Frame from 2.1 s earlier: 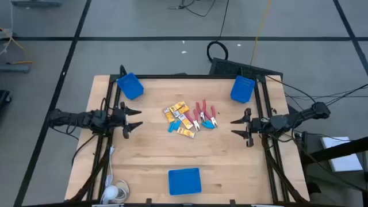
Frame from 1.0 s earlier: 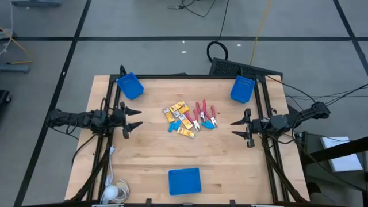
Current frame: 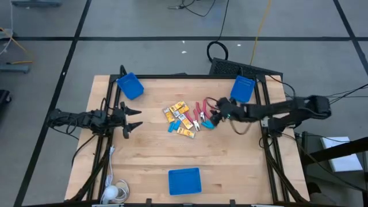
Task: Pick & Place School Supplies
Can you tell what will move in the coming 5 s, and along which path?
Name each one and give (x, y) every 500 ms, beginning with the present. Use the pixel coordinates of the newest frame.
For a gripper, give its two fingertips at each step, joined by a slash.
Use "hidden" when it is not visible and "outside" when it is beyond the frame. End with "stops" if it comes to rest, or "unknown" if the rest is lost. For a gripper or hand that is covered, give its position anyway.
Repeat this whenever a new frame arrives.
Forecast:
pink-handled pliers: (202, 110) (202, 110) (202, 110) (202, 107) (202, 106) (201, 108) (199, 113) (198, 114) (197, 115) (197, 115) (176, 103)
robot's left gripper: (142, 112)/(143, 122) (142, 112)/(143, 122) (142, 112)/(143, 122) (142, 112)/(143, 122) (142, 112)/(143, 122) (139, 106)/(141, 116) (144, 103)/(147, 113) (169, 103)/(171, 114) (193, 107)/(194, 119) (199, 109)/(199, 118) (194, 107)/(194, 110)
robot's right gripper: (209, 110)/(214, 105) (203, 106)/(208, 103) (199, 107)/(203, 104) (199, 106)/(201, 104) (199, 104)/(200, 101) (201, 109)/(201, 106) (199, 113)/(199, 110) (199, 114)/(199, 111) (200, 117)/(200, 114) (200, 118)/(200, 114) (199, 114)/(199, 108)

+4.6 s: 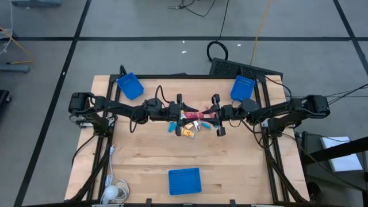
pink-handled pliers: (197, 115) (170, 100) (144, 85) (132, 80) (130, 81) (128, 82) (128, 84) (129, 87) (130, 89) stops
robot's left gripper: (199, 111)/(199, 117) (188, 101)/(188, 105) (146, 79)/(148, 81) (133, 79)/(135, 80) (130, 83)/(132, 84) (128, 83)/(130, 83) (127, 87)/(132, 87) (127, 84)/(133, 85) (139, 96)/(144, 98) (152, 100)/(154, 106) (157, 112)/(157, 121)
robot's right gripper: (200, 117)/(200, 114) (199, 114)/(199, 108) (200, 114)/(200, 108) (200, 115)/(200, 108) (200, 115)/(200, 108) (200, 115)/(200, 108) (200, 115)/(200, 108) (200, 115)/(200, 108) (200, 115)/(200, 108) (200, 115)/(200, 108) (205, 104)/(207, 99)

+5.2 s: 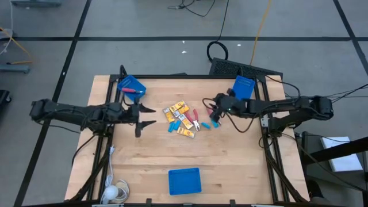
robot's left gripper: (156, 111)/(157, 121) (156, 111)/(157, 121) (150, 108)/(151, 118) (140, 109)/(141, 118) stops
robot's right gripper: (211, 104)/(214, 99) (214, 106)/(218, 102) (214, 109)/(218, 104) (214, 109)/(219, 105) (215, 111)/(220, 107) (214, 113)/(219, 109) (214, 111)/(218, 108) (216, 110)/(217, 109) (216, 110)/(217, 109) (212, 107)/(212, 106) (203, 113)/(203, 112)

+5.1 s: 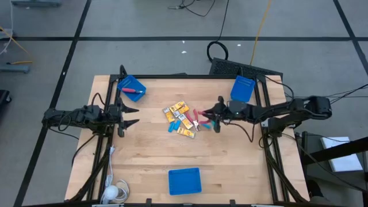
pink-handled pliers: (209, 117) (209, 118) (211, 115) (205, 113) (199, 110) stops
robot's left gripper: (139, 111)/(140, 120) (144, 112)/(145, 121) (151, 112)/(152, 121) (158, 109)/(159, 119) (167, 112)/(168, 121) (184, 112)/(185, 122) (192, 114)/(193, 124) (192, 112)/(193, 122) (193, 112)/(194, 122) (194, 112)/(195, 122) (195, 114)/(195, 117)
robot's right gripper: (202, 114)/(202, 113) (203, 115)/(203, 113) (203, 112)/(203, 110) (197, 108)/(197, 106) (191, 105)/(191, 104) stops

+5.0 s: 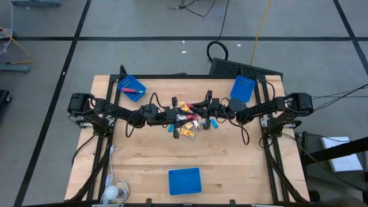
pink-handled pliers: (197, 111) (196, 112) (193, 111) (182, 107) (156, 97) (131, 90) (128, 86) stops
robot's left gripper: (195, 114)/(195, 118) (195, 114)/(195, 117) (195, 115)/(195, 117) (186, 109)/(187, 111) (161, 97)/(161, 99) (137, 83)/(138, 84) (130, 81)/(132, 80) (131, 78)/(133, 78) (134, 80)/(137, 80) (132, 79)/(138, 78) (131, 75)/(136, 75)
robot's right gripper: (190, 107)/(190, 106) (189, 107)/(190, 105) (189, 109)/(191, 100) (191, 108)/(193, 100) (194, 108)/(196, 99) stops

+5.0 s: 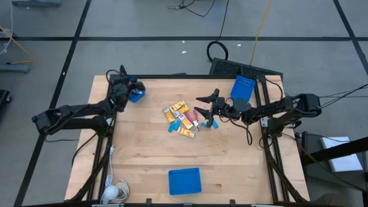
pink-handled pliers: (193, 120) (193, 120) (193, 120) (193, 120) (193, 120) (193, 120) (195, 119) (198, 117) (198, 113) (201, 108) (210, 105)
small blue eraser: (206, 125) (206, 125) (206, 125) (206, 125) (206, 125) (206, 125) (207, 124) (211, 120) stops
robot's left gripper: (131, 75)/(136, 75) (138, 77)/(143, 78) (154, 90)/(157, 95) (165, 107)/(166, 114) (173, 112)/(174, 119) stops
robot's right gripper: (194, 107)/(196, 99) (194, 107)/(196, 99) (193, 110)/(197, 103) (193, 114)/(197, 108) (193, 115)/(197, 110) (195, 115)/(198, 110) (195, 114)/(197, 111) (195, 112)/(196, 111) (191, 107)/(192, 106) (197, 99)/(197, 99) (208, 97)/(209, 96)

